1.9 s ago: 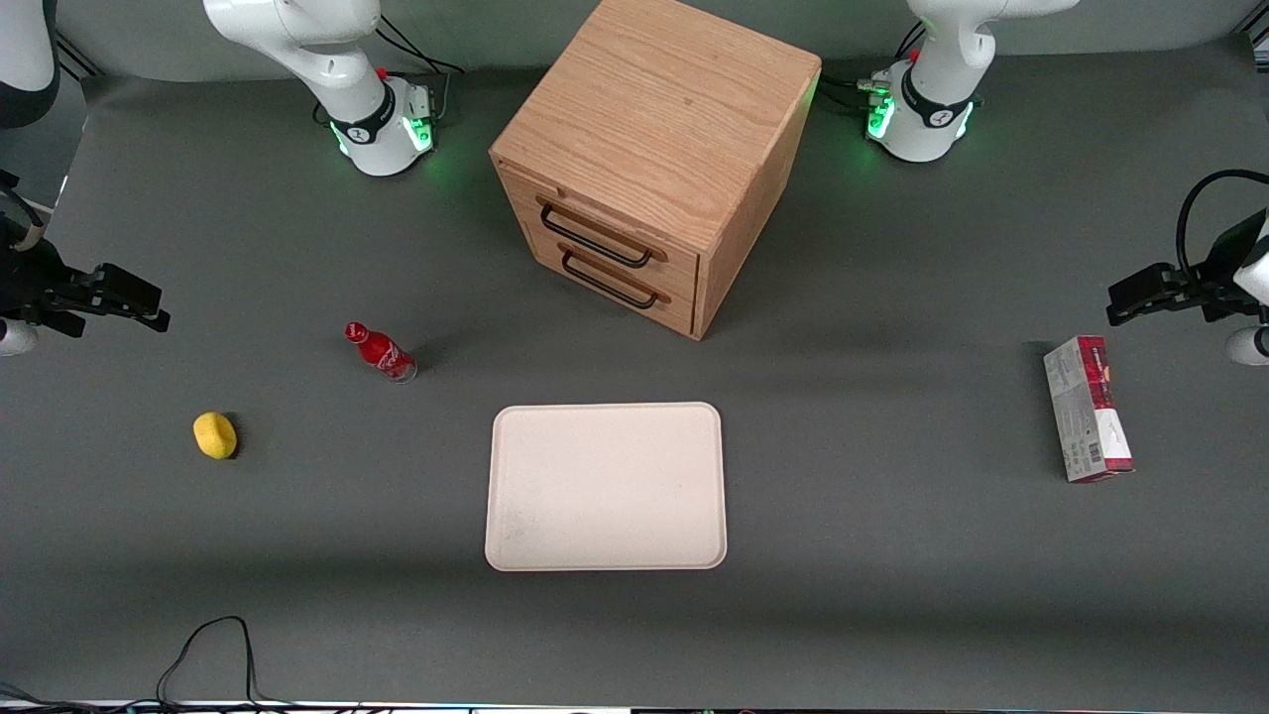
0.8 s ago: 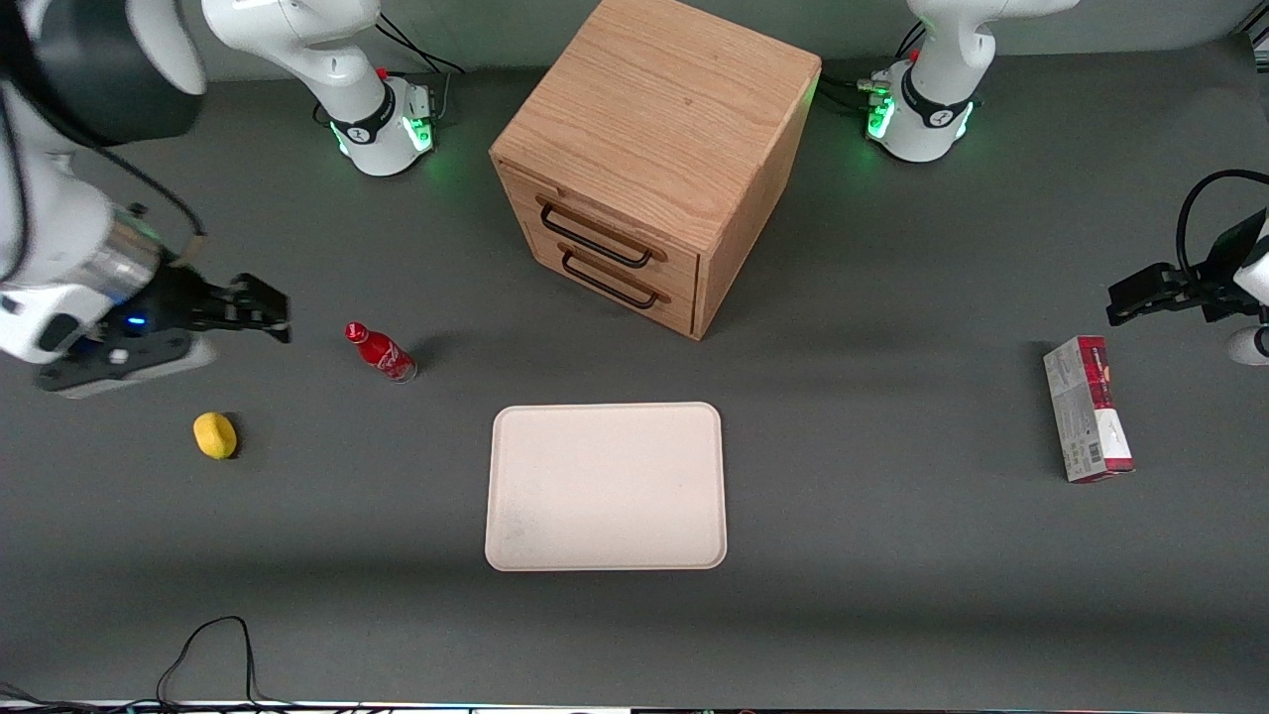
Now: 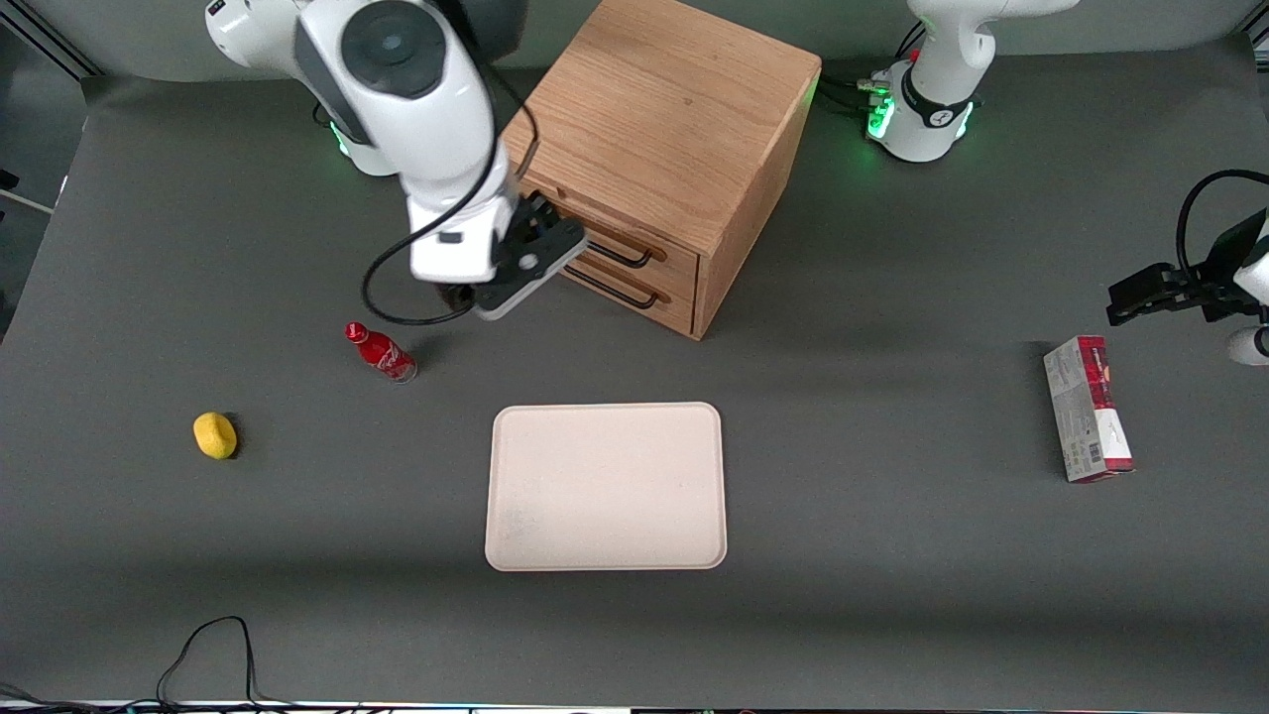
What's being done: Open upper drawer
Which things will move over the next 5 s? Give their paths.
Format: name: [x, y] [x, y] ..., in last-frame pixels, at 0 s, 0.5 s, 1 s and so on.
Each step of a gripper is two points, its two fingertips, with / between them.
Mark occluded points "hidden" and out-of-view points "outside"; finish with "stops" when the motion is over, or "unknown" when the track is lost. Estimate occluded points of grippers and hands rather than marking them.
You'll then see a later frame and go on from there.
wooden upper drawer: [642, 153] [642, 153] [642, 153] [642, 153] [642, 153] [642, 153] [642, 153] [638, 160] [629, 176] [612, 204] [599, 227]
gripper: [484, 307]/[542, 261] [532, 276]/[574, 221] [552, 260]/[586, 201] [548, 256]/[581, 197] [555, 281]/[587, 227] [556, 289]/[588, 237] [557, 294]/[588, 242] [557, 299]/[589, 248] [553, 308]/[585, 257] [529, 349]/[565, 298] [512, 375]/[549, 324]

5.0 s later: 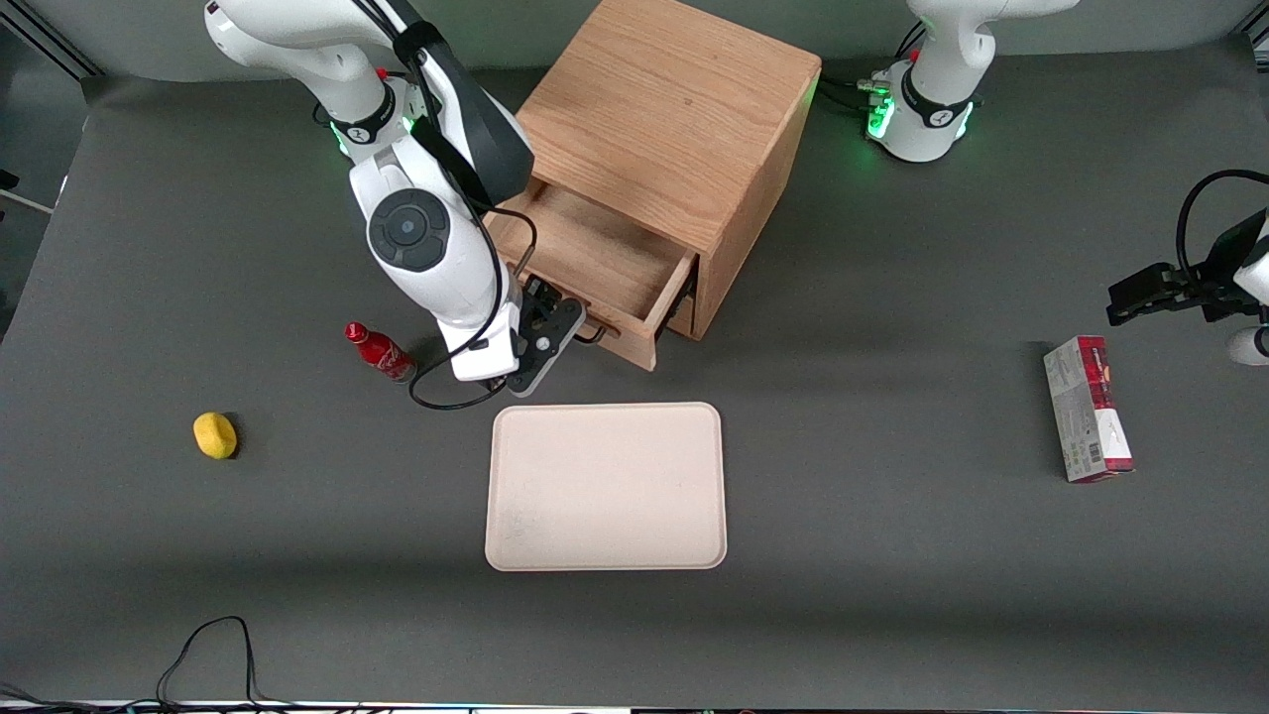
wooden upper drawer: [599, 228] [581, 260] [565, 286] [560, 294] stops
gripper: [511, 376]/[549, 325] [484, 409]/[525, 359] [462, 433]/[503, 383] [453, 441]/[495, 391] [443, 437]/[487, 383] [388, 426]/[442, 369] [208, 381]/[291, 356] [114, 357]/[198, 344] [80, 341]/[159, 333] stops

